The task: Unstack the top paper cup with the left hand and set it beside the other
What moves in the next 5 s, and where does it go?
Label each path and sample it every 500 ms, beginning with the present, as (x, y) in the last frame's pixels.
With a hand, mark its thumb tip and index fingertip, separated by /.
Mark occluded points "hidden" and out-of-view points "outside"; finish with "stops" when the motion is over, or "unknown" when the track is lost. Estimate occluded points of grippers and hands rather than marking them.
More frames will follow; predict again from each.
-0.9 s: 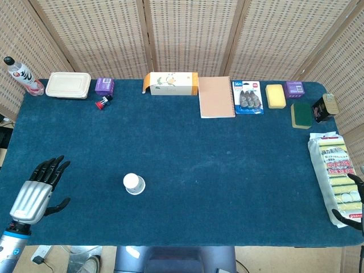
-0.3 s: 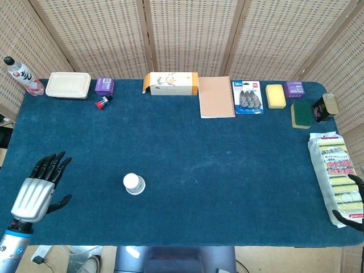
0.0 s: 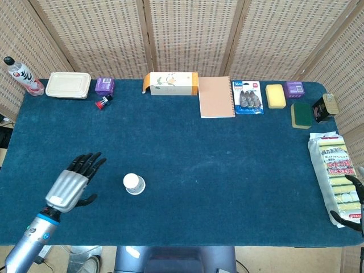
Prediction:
white paper cup: (134, 183) (134, 183) (134, 183) (134, 183) (133, 182) (128, 177) (112, 169) (108, 172) (112, 177) (114, 178) (115, 178)
left robot hand: (96, 195)/(106, 159) (127, 196)/(140, 163) (131, 193)/(144, 165) (131, 192)/(140, 170) (128, 189)/(137, 171) (122, 185)/(131, 167) (106, 177)/(112, 159) (103, 180)/(109, 162) (107, 183)/(114, 167) (110, 183)/(116, 168) (111, 184)/(118, 158)

